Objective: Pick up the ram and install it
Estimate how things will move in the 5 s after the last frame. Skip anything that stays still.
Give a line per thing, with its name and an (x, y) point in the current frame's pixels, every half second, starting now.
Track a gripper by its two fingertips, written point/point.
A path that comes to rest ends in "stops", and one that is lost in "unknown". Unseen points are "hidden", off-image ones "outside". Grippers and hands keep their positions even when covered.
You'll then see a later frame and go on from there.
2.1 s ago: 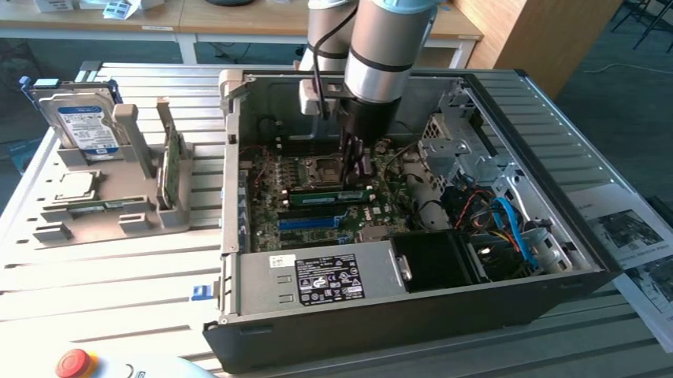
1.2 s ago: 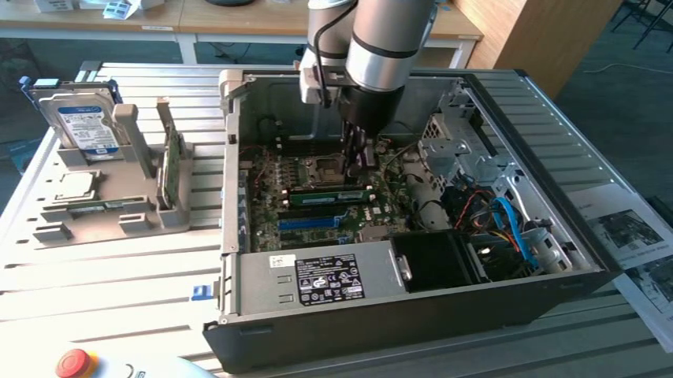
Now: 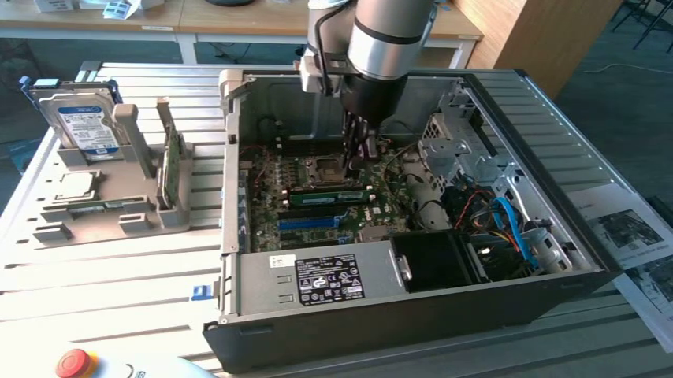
gripper: (348, 168)/(350, 175) (348, 166)/(350, 173) (348, 164)/(350, 172) (349, 162)/(351, 169) (350, 158)/(352, 166) (351, 154)/(353, 162) (351, 150)/(353, 158) (352, 146)/(354, 154) stops

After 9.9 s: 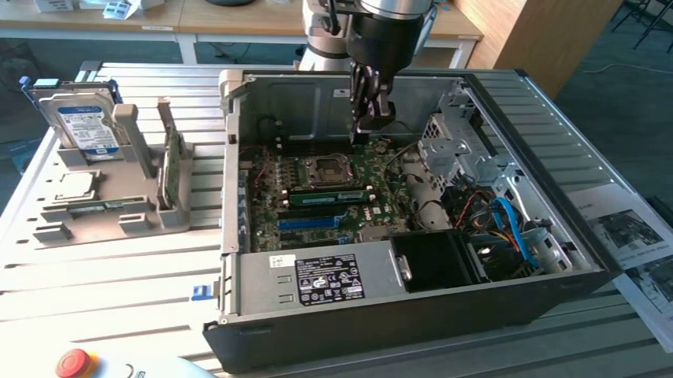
gripper: (357, 142)/(357, 142) (362, 142)/(362, 142) (369, 142)/(369, 142) (376, 142)/(376, 142) (380, 142)/(380, 142) (380, 142)/(380, 142) (380, 143)/(380, 143) (379, 146)/(379, 146) (378, 150)/(378, 150) (377, 153)/(377, 153) (376, 156)/(376, 156)

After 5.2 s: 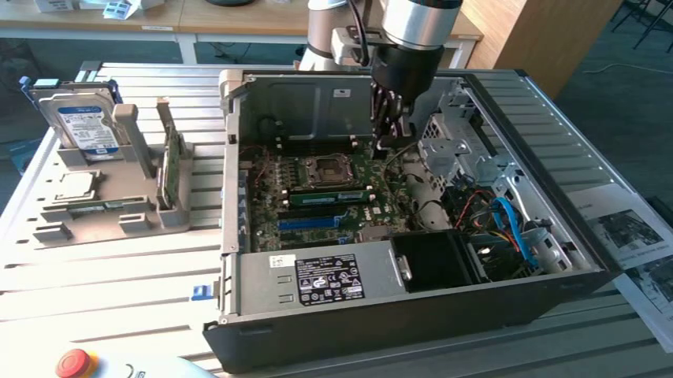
gripper: (376, 157)/(376, 157) (375, 160)/(375, 160) (375, 162)/(375, 162) (374, 165)/(374, 165) (373, 167)/(373, 167) (372, 170)/(372, 170) (372, 173)/(372, 173) (371, 176)/(371, 176) (370, 179)/(370, 179) stops

